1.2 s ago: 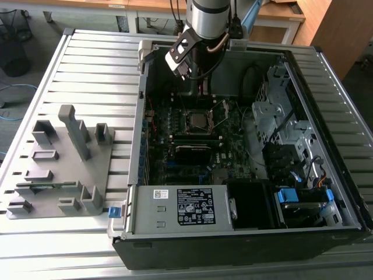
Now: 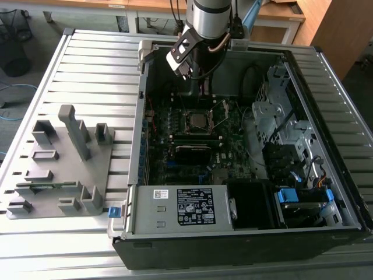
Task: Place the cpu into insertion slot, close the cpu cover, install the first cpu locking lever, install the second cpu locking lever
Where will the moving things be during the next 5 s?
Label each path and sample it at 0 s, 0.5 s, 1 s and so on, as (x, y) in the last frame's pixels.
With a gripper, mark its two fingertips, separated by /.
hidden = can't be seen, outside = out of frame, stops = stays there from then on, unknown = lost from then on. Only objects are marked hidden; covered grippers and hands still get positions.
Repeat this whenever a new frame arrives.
black robot gripper: (203, 103)/(203, 100) (204, 103)/(204, 100) (205, 103)/(205, 100) (206, 103)/(206, 100) (207, 103)/(207, 100) (207, 103)/(207, 100) (208, 103)/(208, 100) stops

